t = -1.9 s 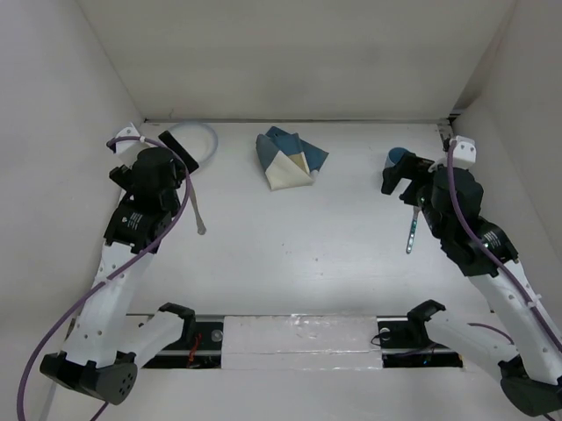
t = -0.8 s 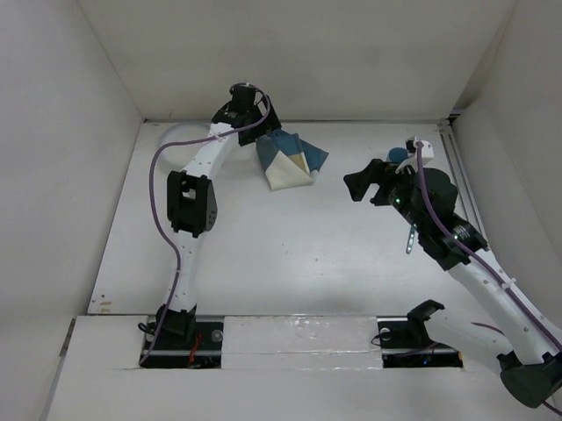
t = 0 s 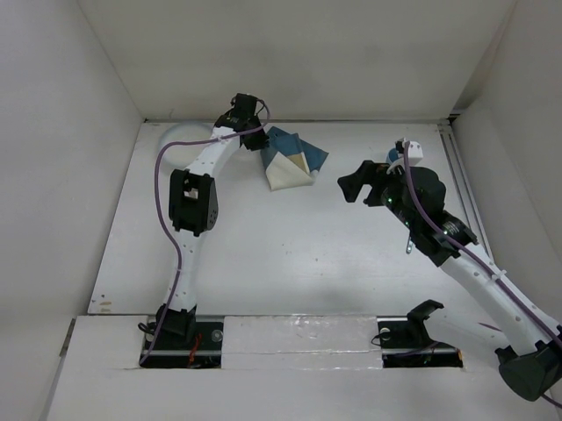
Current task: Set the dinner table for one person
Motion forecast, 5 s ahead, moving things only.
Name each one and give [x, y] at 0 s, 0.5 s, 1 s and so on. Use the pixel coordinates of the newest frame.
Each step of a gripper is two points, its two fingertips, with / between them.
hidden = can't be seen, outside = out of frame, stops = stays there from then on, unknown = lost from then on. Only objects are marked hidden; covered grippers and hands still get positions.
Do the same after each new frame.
blue and tan striped placemat: [290, 158] [285, 173] [282, 178] [281, 179] [280, 180] [277, 185] [277, 185] [277, 185] [277, 185] [275, 169] [280, 199]
robot's left gripper: [265, 146]/[268, 145] [259, 158]/[260, 158] [249, 197]/[275, 184] [229, 194]/[256, 180] [226, 198]/[254, 184] [229, 200]/[257, 188] [230, 201]/[259, 188] [230, 203]/[258, 190] [230, 203]/[259, 191] [229, 203]/[257, 189] [214, 195]/[239, 175]
robot's right gripper: [339, 178]/[367, 178] [328, 177]/[355, 177] [300, 184]/[322, 182] [291, 163]/[308, 161] [279, 159]/[293, 156] [276, 168]/[285, 166] [272, 166]/[285, 162] [268, 163]/[279, 159] [272, 169]/[273, 169] [277, 153]/[277, 153] [287, 211]/[287, 211]

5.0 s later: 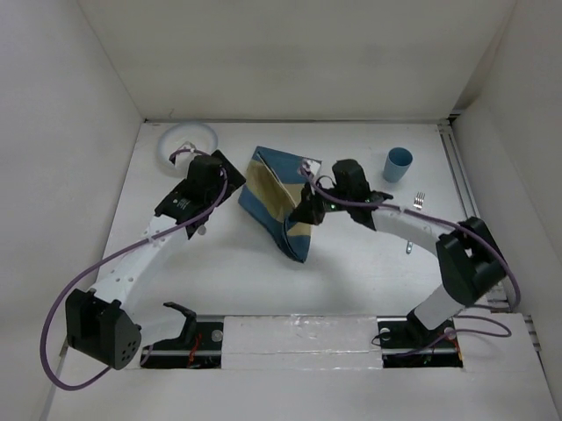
blue and tan striped placemat: [280, 200] [276, 205] [276, 206] [277, 205] [279, 203] [282, 199] [297, 196] [306, 207] [305, 206] [302, 201] [295, 190]
robot's left gripper: [214, 195]/[239, 175] [223, 202]/[247, 182] [234, 221]/[258, 203] [239, 223]/[262, 205] [240, 221]/[262, 203] [240, 220]/[262, 203] [240, 220]/[261, 201] [240, 223]/[261, 204] [258, 162]/[283, 147] [247, 182]/[271, 169] [239, 177]/[262, 162]
robot's right gripper: [289, 217]/[289, 217] [296, 233]/[309, 219] [307, 225]/[307, 225] [311, 220]/[333, 215] [294, 227]/[312, 220] [294, 218]/[294, 218] [356, 219]/[356, 219] [356, 217]/[377, 228] [331, 195]/[357, 204] [321, 191]/[347, 194] [324, 189]/[350, 190]

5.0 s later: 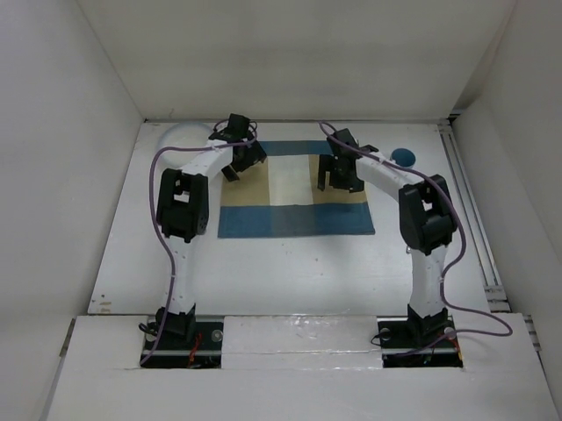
blue and tan striped placemat: [295, 189] [295, 189] [303, 177] [304, 173] stops
white plate: [188, 146] [188, 146] [188, 146] [188, 146] [188, 146] [188, 146] [188, 146] [188, 146] [188, 146] [189, 145] [193, 135]
robot's left gripper: [239, 177]/[262, 162] [239, 203]/[263, 187] [248, 190]/[271, 175] [249, 187]/[272, 171] [249, 186]/[271, 170] [248, 173]/[272, 158] [175, 127]/[194, 101] [159, 178]/[171, 152] [167, 178]/[177, 155] [177, 161]/[178, 157] [177, 146]/[177, 145]
robot's right gripper: [324, 189]/[350, 191] [319, 202]/[345, 203] [327, 184]/[352, 188] [326, 180]/[351, 184] [324, 181]/[349, 184] [326, 175]/[351, 179] [328, 143]/[356, 147] [309, 176]/[333, 174] [306, 182]/[330, 176] [306, 185]/[329, 180] [306, 187]/[329, 181]

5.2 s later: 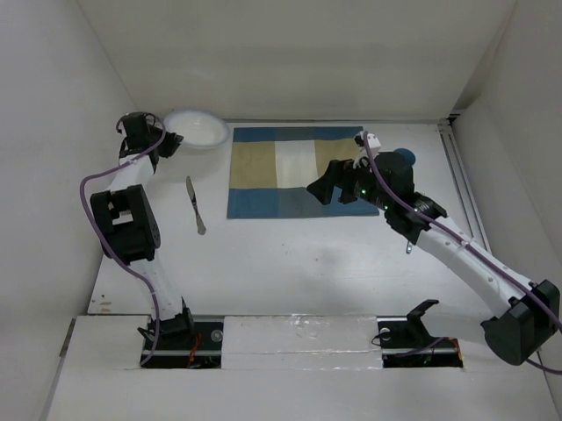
white plate: [196, 129] [255, 135] [312, 155] [305, 153] [304, 159] stops
blue cup: [400, 166] hidden hidden hidden hidden hidden [400, 166] [400, 161] [383, 139] [349, 124] [354, 129]
robot's left gripper: [181, 138]/[181, 136] [249, 126]/[249, 125] [286, 154]/[287, 153] [282, 155]/[282, 155] [278, 162]/[285, 149] [256, 146]/[270, 129] [214, 144]/[236, 124] [212, 168]/[235, 149] [214, 168]/[237, 149] [218, 172]/[241, 154] [220, 174]/[243, 156]
robot's right gripper: [308, 186]/[331, 181] [328, 176]/[353, 172] [334, 179]/[359, 176] [333, 183]/[359, 180] [333, 183]/[358, 180] [352, 161]/[380, 167] [416, 148]/[440, 162] [417, 164]/[422, 166] [398, 125]/[399, 125] [363, 128]/[363, 128] [367, 126]/[368, 126]

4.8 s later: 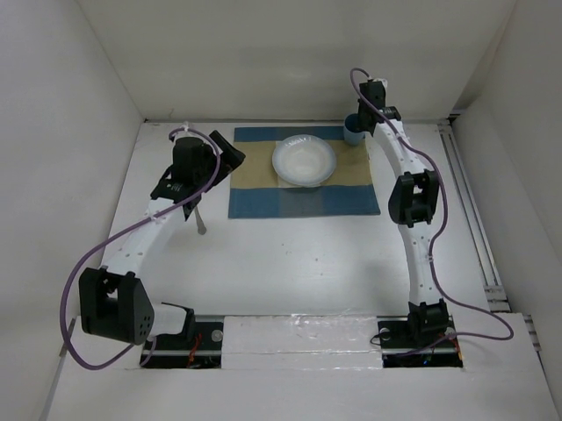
silver knife: [196, 205] [196, 205] [196, 205] [196, 205] [196, 205] [196, 205] [196, 205] [194, 205] [193, 205] [197, 209] [233, 179]
robot's left gripper: [220, 173]/[242, 154] [220, 174]/[243, 156] [210, 178]/[233, 158] [197, 193]/[218, 169] [182, 201]/[199, 174] [183, 217]/[205, 198] [188, 221]/[203, 211] [193, 217]/[202, 211] [198, 215]/[199, 214] [199, 215]/[200, 214] [236, 182]/[237, 181]
robot's right gripper: [368, 126]/[368, 126] [362, 126]/[367, 126] [352, 117]/[378, 120] [375, 83]/[404, 89] [380, 98]/[405, 109] [361, 107]/[386, 116] [352, 121]/[375, 129] [362, 113]/[384, 119] [369, 113]/[391, 119] [379, 113]/[400, 117] [378, 114]/[397, 120]

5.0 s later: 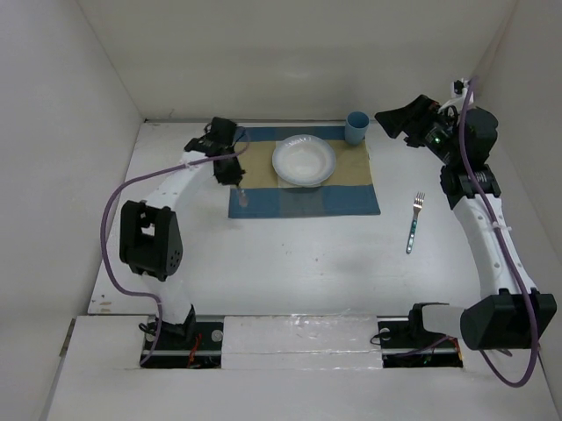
silver knife: [234, 178] [302, 169] [357, 163] [358, 172] [359, 176] stops
robot's left gripper: [236, 182]/[238, 181] [340, 176]/[342, 175] [359, 170]/[360, 170] [359, 178]/[360, 178] [361, 182]/[362, 181] [361, 181]/[362, 180] [362, 182]/[363, 181] [360, 185]/[363, 183] [340, 181]/[364, 171] [274, 200]/[303, 190] [239, 198]/[268, 185]
robot's right gripper: [378, 114]/[397, 120] [384, 113]/[404, 122] [387, 116]/[407, 125] [389, 115]/[410, 125] [390, 115]/[411, 124] [390, 115]/[410, 125] [390, 115]/[410, 125] [390, 115]/[409, 125] [403, 127]/[425, 142] [404, 193]/[424, 212] [407, 218]/[418, 226]

